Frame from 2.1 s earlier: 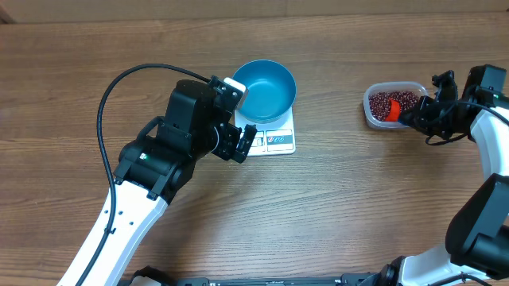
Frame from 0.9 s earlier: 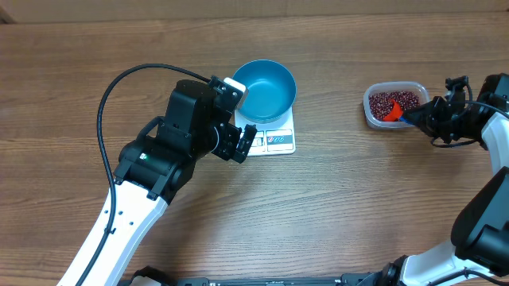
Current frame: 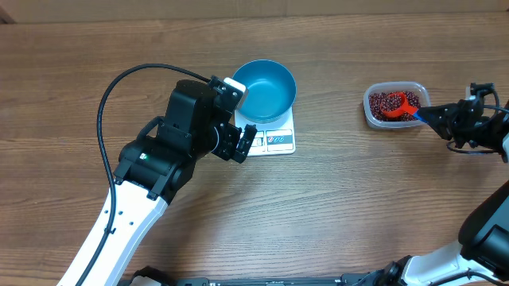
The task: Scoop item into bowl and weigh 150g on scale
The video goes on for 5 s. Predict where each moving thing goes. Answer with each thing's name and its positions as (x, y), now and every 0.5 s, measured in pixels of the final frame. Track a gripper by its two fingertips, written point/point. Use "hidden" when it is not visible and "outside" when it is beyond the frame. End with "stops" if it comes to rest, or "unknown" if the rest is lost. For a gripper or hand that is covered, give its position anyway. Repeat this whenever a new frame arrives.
red scoop with blue handle: (403, 107) (404, 106) (406, 99) (401, 85) (372, 80) (325, 78) (290, 76) (287, 77) (285, 77) (285, 75) (284, 66)
robot's right gripper: (420, 113)/(420, 113) (423, 113)/(423, 113) (425, 109)/(425, 109) (428, 97)/(428, 97) (393, 91)/(393, 91) (339, 79)/(339, 79) (312, 80)/(312, 80) (306, 81)/(306, 81) (306, 81)/(306, 81) (306, 81)/(306, 81) (306, 73)/(306, 73)

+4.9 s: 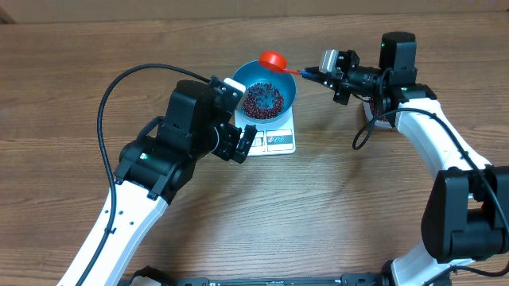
red scoop with blue handle: (284, 66) (285, 68) (357, 62) hidden hidden hidden hidden hidden (401, 112) stops
robot's right gripper: (306, 72)/(306, 72) (307, 74)/(307, 74) (366, 72)/(366, 72) (412, 86)/(412, 86) (405, 110)/(405, 110) (410, 110)/(410, 110) (397, 117)/(397, 117) (389, 118)/(389, 118) (403, 117)/(403, 117) stops

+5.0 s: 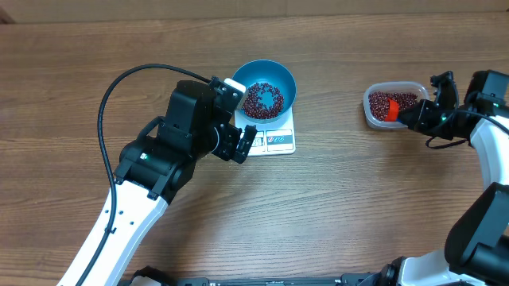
red scoop with blue handle: (398, 113) (399, 114) (400, 115) (402, 113) (402, 110) (401, 104) (401, 95) (365, 87) (319, 79) (290, 75) (284, 75)
robot's right gripper: (400, 116)/(400, 116) (408, 120)/(408, 120) (414, 122)/(414, 122) (420, 120)/(420, 120) (420, 117)/(420, 117) (420, 114)/(420, 114) (421, 106)/(421, 106) (405, 98)/(405, 98) (348, 83)/(348, 83) (305, 79)/(305, 79) (301, 79)/(301, 79)

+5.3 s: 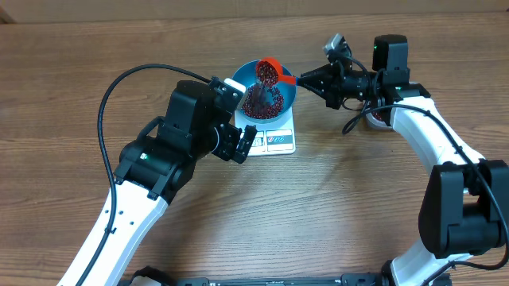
red scoop with blue handle: (281, 75) (280, 68) (279, 63) (294, 57) (319, 48) (350, 46) (386, 72) (410, 94) (405, 103) (400, 108) (396, 110)
robot's right gripper: (301, 79)/(301, 79) (301, 72)/(301, 72) (301, 69)/(301, 69) (301, 69)/(301, 69) (310, 63)/(310, 63) (372, 58)/(372, 58) (411, 89)/(411, 89) (411, 102)/(411, 102) (406, 114)/(406, 114) (391, 113)/(391, 113) (399, 113)/(399, 113)

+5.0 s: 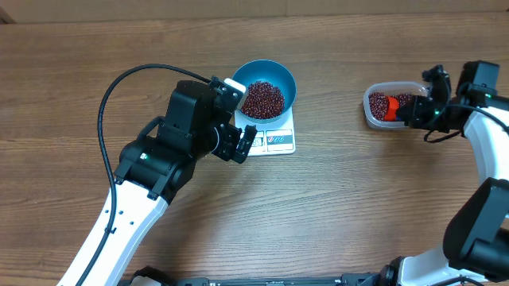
red scoop with blue handle: (396, 110) (397, 111) (398, 112) (400, 110) (402, 107) (402, 102) (374, 87) (348, 76) (325, 76) (303, 76) (285, 76)
robot's right gripper: (399, 113)/(399, 113) (400, 114)/(400, 114) (412, 117)/(412, 117) (413, 113)/(413, 113) (421, 113)/(421, 113) (420, 109)/(420, 109) (415, 95)/(415, 95) (359, 81)/(359, 81) (313, 80)/(313, 80) (304, 80)/(304, 80) (303, 80)/(303, 80)

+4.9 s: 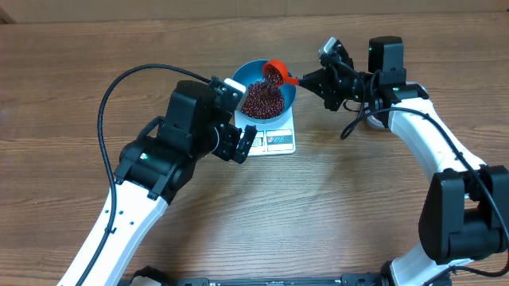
red scoop with blue handle: (285, 76) (285, 74) (290, 66) (317, 49) (387, 45) hidden hidden hidden (388, 112) (391, 114) (391, 114)
robot's right gripper: (303, 80)/(303, 80) (304, 78)/(304, 78) (306, 78)/(306, 77) (338, 55)/(338, 55) (398, 73)/(398, 73) (407, 103)/(407, 103) (399, 106)/(399, 106) (384, 112)/(384, 112) (391, 114)/(391, 114) (395, 120)/(395, 120) (402, 119)/(402, 119)

